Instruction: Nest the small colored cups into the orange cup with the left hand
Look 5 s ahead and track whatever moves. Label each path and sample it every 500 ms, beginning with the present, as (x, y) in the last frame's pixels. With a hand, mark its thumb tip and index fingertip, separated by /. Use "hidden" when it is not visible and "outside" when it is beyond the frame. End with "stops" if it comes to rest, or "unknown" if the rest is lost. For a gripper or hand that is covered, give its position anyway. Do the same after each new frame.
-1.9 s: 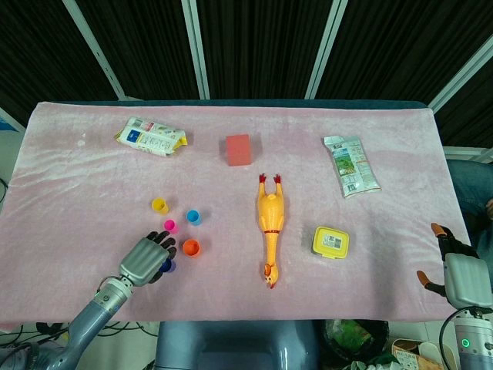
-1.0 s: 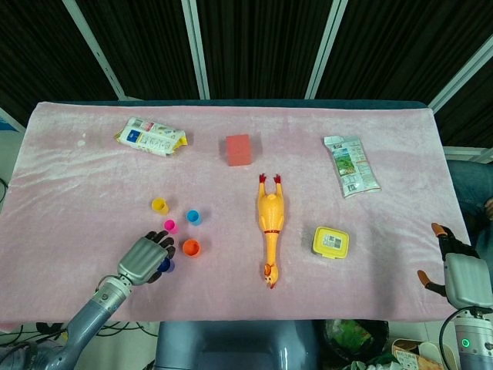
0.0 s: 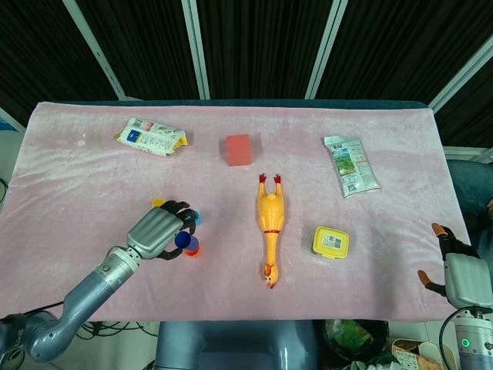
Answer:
left robot hand: (181, 250)/(192, 233) (184, 247)/(195, 230) (185, 248)/(196, 234) (185, 251)/(196, 236) (189, 261)/(211, 228) (160, 228)/(178, 191) (134, 209)/(144, 177) (148, 212)/(155, 185) (154, 215)/(161, 195) (156, 215)/(161, 200) (161, 220)/(168, 205)

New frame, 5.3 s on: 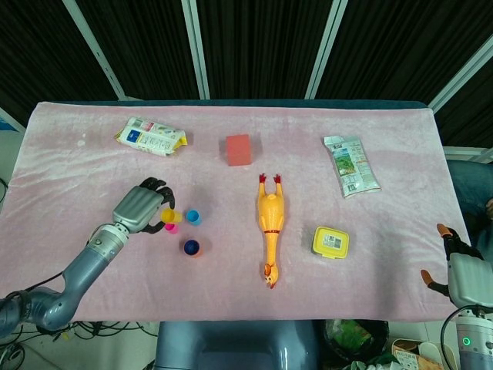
yellow cup: (171, 216) (180, 245) (186, 248) stops
light blue cup: (194, 217) (194, 217) (194, 217) (194, 217) (194, 217) (194, 217) (194, 217) (194, 217) (196, 218) (186, 237) (185, 244)
left robot hand: (164, 223)/(172, 207) (173, 251)/(183, 237) (179, 253)/(190, 237) (179, 254)/(192, 234) (178, 249)/(200, 216) (183, 225)/(197, 197) (188, 222)/(198, 202) (190, 222)/(196, 209) (191, 223)/(199, 210) (181, 242)/(190, 229) (180, 249)/(189, 236)

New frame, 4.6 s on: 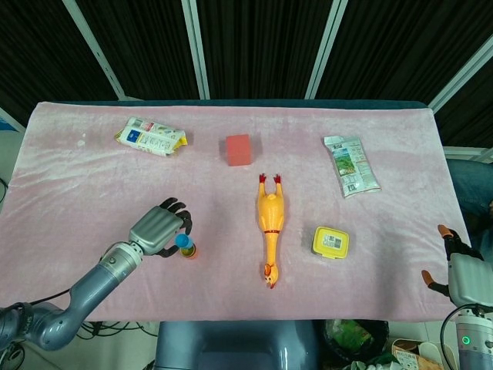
pink cup: hidden hidden hidden (171, 227) (171, 227) (171, 227) (170, 227) (174, 232) (181, 242) (183, 250) (186, 246)
left robot hand: (178, 247)/(187, 234) (180, 250)/(190, 237) (182, 253)/(195, 235) (175, 245)/(195, 214) (168, 234)/(180, 209) (167, 233)/(176, 215) (167, 232)/(173, 220) (170, 237)/(177, 226) (177, 248)/(185, 236) (180, 255)/(188, 244) (181, 254)/(192, 239)

